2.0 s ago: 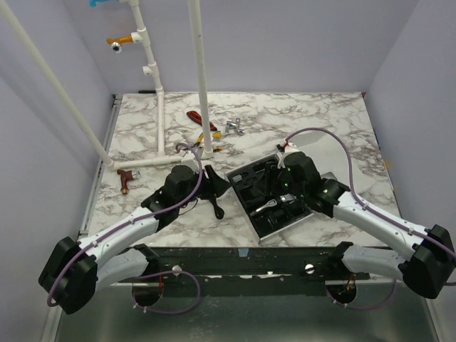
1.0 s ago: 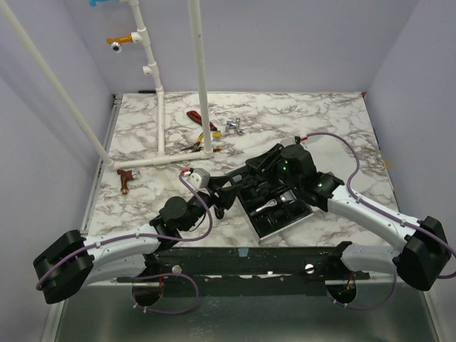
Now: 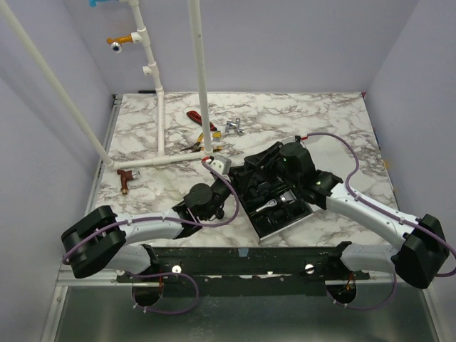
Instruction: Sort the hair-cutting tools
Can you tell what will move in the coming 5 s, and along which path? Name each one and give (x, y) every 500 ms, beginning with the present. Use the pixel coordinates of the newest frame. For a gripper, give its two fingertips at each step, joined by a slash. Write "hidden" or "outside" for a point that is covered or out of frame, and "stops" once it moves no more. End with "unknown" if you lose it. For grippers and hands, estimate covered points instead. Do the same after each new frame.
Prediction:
white hinged box with black tray: (294, 183) (294, 183) (294, 183) (294, 183) (294, 183) (294, 183) (290, 173) stops
black comb guard: (247, 171) (246, 170) (243, 170) (223, 173) (221, 186) (224, 193) (232, 202) (241, 204) hidden hidden hidden
silver and black hair clipper: (273, 203) (273, 203) (273, 203) (273, 203) (273, 203) (273, 203) (275, 195) stops
robot's left gripper: (246, 167)/(252, 169) (250, 167)/(252, 167) (242, 165)/(242, 165) (222, 168)/(222, 168) (218, 179)/(218, 179) (223, 185)/(223, 185) (233, 196)/(233, 196) (248, 194)/(248, 194) (266, 198)/(266, 198) (274, 197)/(274, 197) (272, 195)/(272, 195)
robot's right gripper: (247, 160)/(253, 167) (247, 159)/(253, 167) (255, 158)/(265, 168) (282, 185)/(294, 193) (287, 210)/(300, 218) (289, 218)/(300, 226) (300, 195)/(311, 202) (295, 193)/(305, 201) (296, 197)/(306, 205) (296, 199)/(305, 207) (296, 200)/(305, 209)

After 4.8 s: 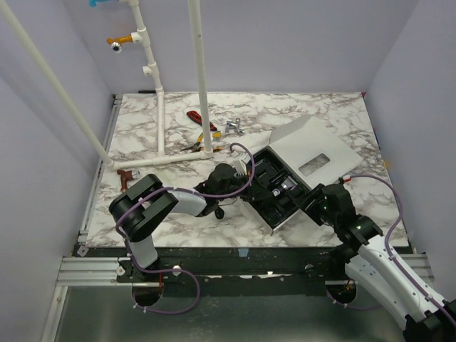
robot's left gripper: (272, 194)/(272, 194) (270, 201)/(270, 201) (272, 204)/(272, 204) (266, 202)/(273, 204) (271, 201)/(271, 201) (273, 211)/(273, 211) (270, 208)/(271, 209) (270, 208)/(271, 208) (264, 201)/(265, 202) stops
robot's right gripper: (296, 200)/(305, 209) (296, 201)/(305, 210) (296, 202)/(305, 211) (296, 203)/(305, 211) (296, 202)/(305, 210) (296, 202)/(305, 211) (296, 202)/(305, 210) (296, 201)/(305, 209) (304, 187)/(308, 190) (304, 188)/(306, 189) (303, 189)/(303, 189)

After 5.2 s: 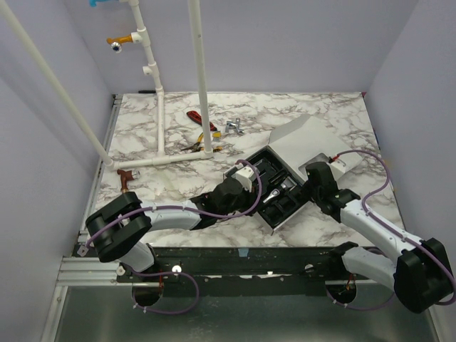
robot's left gripper: (263, 203)/(264, 203) (263, 204)/(264, 204) (261, 200)/(262, 201) (247, 187)/(248, 188) (209, 197)/(223, 196) (217, 200)/(218, 200) (248, 162)/(248, 162) (261, 150)/(262, 151) (265, 154)/(265, 155) stops
robot's right gripper: (302, 189)/(302, 189) (303, 186)/(304, 186) (301, 189)/(301, 189) (300, 188)/(300, 188) (288, 178)/(293, 181) (288, 176)/(293, 179) (289, 171)/(294, 174) (299, 167)/(304, 170) (300, 169)/(306, 172) stops

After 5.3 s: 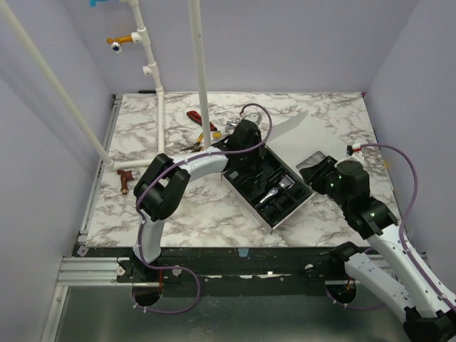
black comb guard: (271, 212) (271, 212) (271, 212) (274, 214) (280, 216) (287, 217) (295, 216) (301, 214) (301, 214) (291, 215) (285, 217)
bundled black cable: (261, 156) (264, 160) (266, 163) (265, 166) (263, 171) (262, 174) (263, 178) (264, 180) (264, 180) (259, 177) (259, 176)
silver and black hair clipper: (274, 192) (274, 192) (274, 192) (275, 193) (277, 195) (280, 197) (284, 196) (288, 196) (288, 196) (280, 195) (277, 196)
robot's left gripper: (262, 153)/(263, 153) (260, 163)/(267, 162) (236, 153)/(259, 151) (218, 165)/(239, 163) (229, 176)/(240, 175) (235, 198)/(246, 198) (230, 187)/(250, 190) (233, 139)/(256, 140) (237, 135)/(259, 138) (237, 138)/(259, 141) (237, 134)/(259, 137)
robot's right gripper: (302, 170)/(308, 173) (301, 171)/(307, 175) (301, 171)/(313, 180) (308, 175)/(324, 191) (310, 180)/(325, 197) (300, 168)/(318, 181) (307, 151)/(327, 164) (311, 140)/(330, 152) (316, 147)/(328, 153) (322, 151)/(322, 151) (329, 159)/(329, 159)

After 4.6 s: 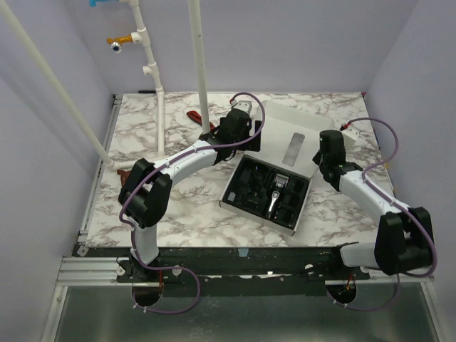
white hinged box with black tray: (278, 167) (281, 163) (282, 162) (282, 164) (281, 169) (280, 176) (279, 177) (273, 172) (269, 172) (269, 172) (269, 178)
black comb guard: (285, 216) (285, 217) (284, 219) (283, 220) (289, 224) (296, 230) (297, 230) (287, 226) (278, 227) (277, 228) (280, 230)
bundled black cable: (256, 175) (259, 176) (260, 176) (259, 177) (258, 184) (257, 194) (257, 197) (250, 190) (245, 188) (243, 187) (245, 192)
silver and black hair clipper: (276, 195) (277, 196) (277, 197) (277, 198) (279, 204) (282, 211) (282, 212) (274, 207) (267, 207) (266, 207) (268, 210)
robot's left gripper: (236, 139)/(258, 142) (238, 132)/(260, 135) (246, 119)/(263, 123) (257, 124)/(261, 125) (253, 133)/(253, 133) (244, 144)/(244, 144) (240, 148)/(240, 148) (234, 138)/(239, 139) (227, 130)/(245, 134) (228, 120)/(244, 123) (237, 132)/(237, 132)
robot's right gripper: (323, 154)/(323, 154) (329, 158)/(329, 158) (329, 158)/(329, 158) (328, 161)/(328, 161) (323, 156)/(336, 164) (333, 156)/(346, 167) (319, 155)/(328, 160) (313, 154)/(314, 154) (311, 161)/(311, 161) (311, 160)/(311, 160) (307, 156)/(316, 158)

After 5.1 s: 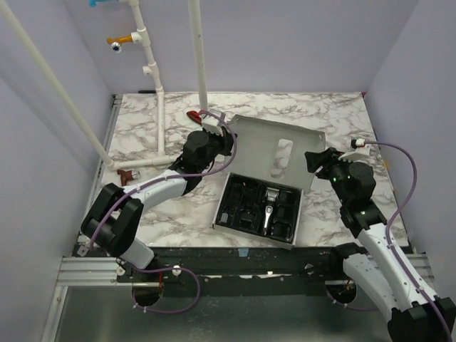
white hinged box with black tray: (269, 179) (266, 187) (266, 195) (266, 203) (266, 204) (266, 204) (266, 204) (267, 204) (267, 205) (268, 205) (267, 198)
black comb guard: (281, 230) (283, 229) (286, 229) (289, 230) stops
robot's left gripper: (236, 134)/(236, 134) (228, 142)/(228, 142) (226, 157)/(226, 157) (225, 173)/(229, 176) (221, 178)/(230, 182) (206, 178)/(218, 182) (189, 187)/(204, 186) (204, 175)/(214, 173) (215, 179)/(223, 179) (220, 183)/(228, 183) (218, 183)/(227, 184)
robot's right gripper: (307, 152)/(318, 155) (324, 145)/(335, 154) (323, 157)/(333, 168) (312, 176)/(320, 186) (311, 176)/(319, 185) (312, 180)/(319, 189) (312, 180)/(319, 190) (310, 180)/(318, 189) stops

